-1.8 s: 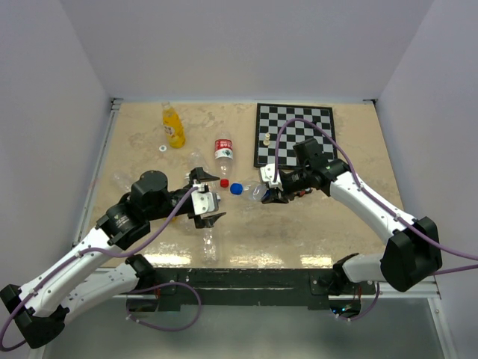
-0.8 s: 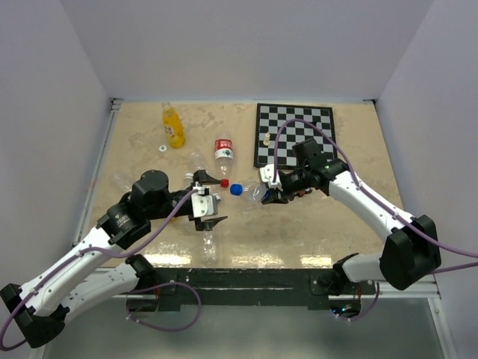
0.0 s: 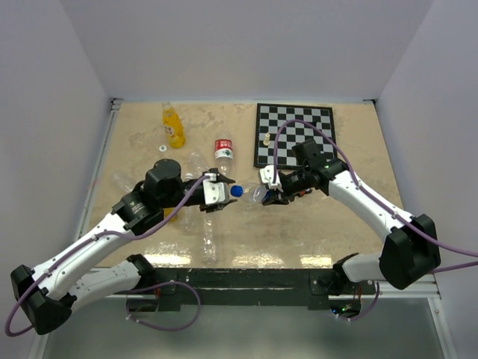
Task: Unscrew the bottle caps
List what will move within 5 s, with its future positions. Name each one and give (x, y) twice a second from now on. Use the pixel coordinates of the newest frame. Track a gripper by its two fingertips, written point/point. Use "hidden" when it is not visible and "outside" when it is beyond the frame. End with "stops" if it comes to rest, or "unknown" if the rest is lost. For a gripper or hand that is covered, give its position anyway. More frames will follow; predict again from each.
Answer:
left gripper: (235, 181)/(238, 200) (238, 184)/(239, 197) (239, 188)/(241, 190) (231, 183)/(238, 188) (216, 173)/(233, 190) (213, 174)/(229, 203) (219, 177)/(230, 211) (224, 176)/(233, 210) (232, 179)/(237, 206) (237, 184)/(239, 200) (238, 185)/(240, 196)

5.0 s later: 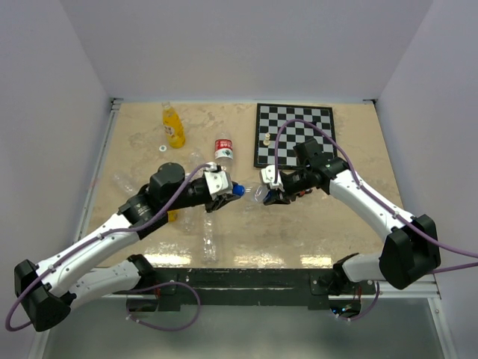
left gripper: (238, 185)/(240, 196) (238, 188)/(241, 191) (234, 188)/(239, 189) (224, 180)/(233, 199) (225, 178)/(233, 205) (236, 184)/(238, 201) (236, 186)/(238, 195) (235, 188)/(238, 190) (221, 177)/(235, 195) (226, 179)/(235, 213) (235, 182)/(238, 207)

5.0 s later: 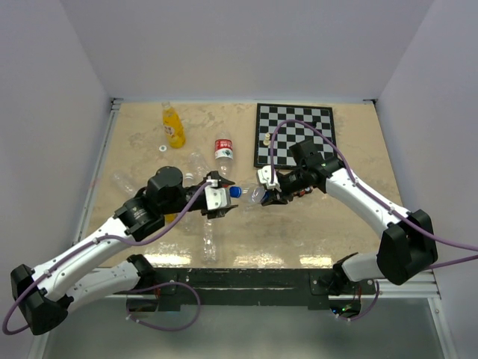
blue bottle cap: (235, 192) (236, 193) (236, 193) (235, 192) (235, 192) (235, 192) (235, 193) (235, 193) (235, 189) (231, 186) (227, 199)
left gripper: (235, 182)/(238, 206) (236, 186)/(238, 198) (233, 187)/(238, 194) (230, 188)/(238, 190) (209, 183)/(226, 209) (222, 184)/(231, 217) (231, 186)/(236, 209) (235, 184)/(238, 202) (236, 184)/(238, 194) (231, 183)/(237, 187) (218, 179)/(235, 193)

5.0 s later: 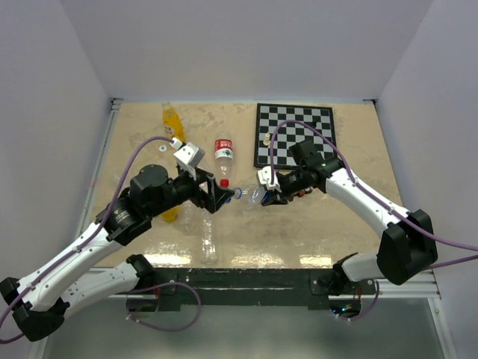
clear bottle with blue label: (255, 194) (253, 194) (251, 192) (249, 190) (249, 189) (237, 179) (213, 159) (189, 149) (174, 145) (168, 142) (168, 140)
blue bottle cap: (227, 199) (248, 175) (254, 181) hidden hidden hidden (257, 185) stops
left gripper: (217, 179)/(235, 193) (212, 182)/(231, 204) (217, 188)/(234, 208) (228, 188)/(243, 205) (239, 185)/(251, 197) (231, 175)/(241, 184) (208, 157)/(217, 163) (185, 148)/(197, 151) (169, 143)/(181, 144) (162, 139)/(174, 139) (159, 125)/(173, 122)
right gripper: (261, 205)/(261, 187) (261, 205)/(261, 187) (259, 205)/(260, 185) (257, 205)/(260, 184) (255, 203)/(260, 183) (257, 203)/(260, 181) (262, 204)/(259, 177) stops

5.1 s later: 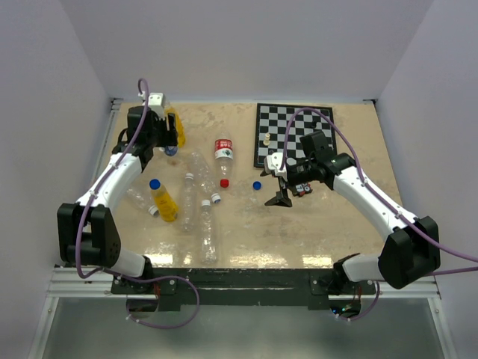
left gripper: (158, 120)/(173, 115) (152, 114)/(169, 111) (150, 109)/(171, 112) (148, 104)/(173, 114) (176, 111)/(199, 126) (218, 123)/(235, 143) (240, 133)/(250, 154) (252, 143)/(256, 165) (256, 162)/(260, 175) (250, 183)/(258, 177) (251, 183)/(258, 179)

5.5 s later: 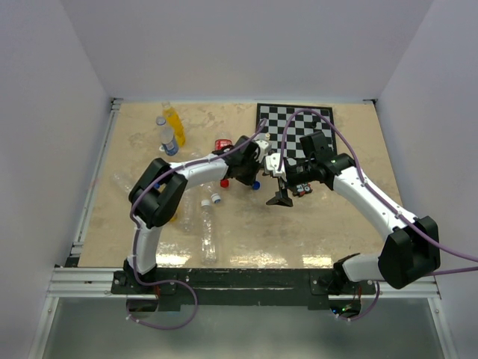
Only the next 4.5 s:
blue bottle cap: (255, 185) (236, 146) (189, 127) (152, 120) (144, 135) (156, 157) (159, 166) stops
left gripper: (252, 183)/(258, 180) (231, 147)/(235, 141) (183, 130)/(185, 123) (149, 126)/(148, 117) (143, 140)/(140, 132) (152, 161)/(152, 154) (150, 151)/(156, 158) (144, 131)/(158, 154) (138, 125)/(155, 152) (140, 126)/(156, 153)

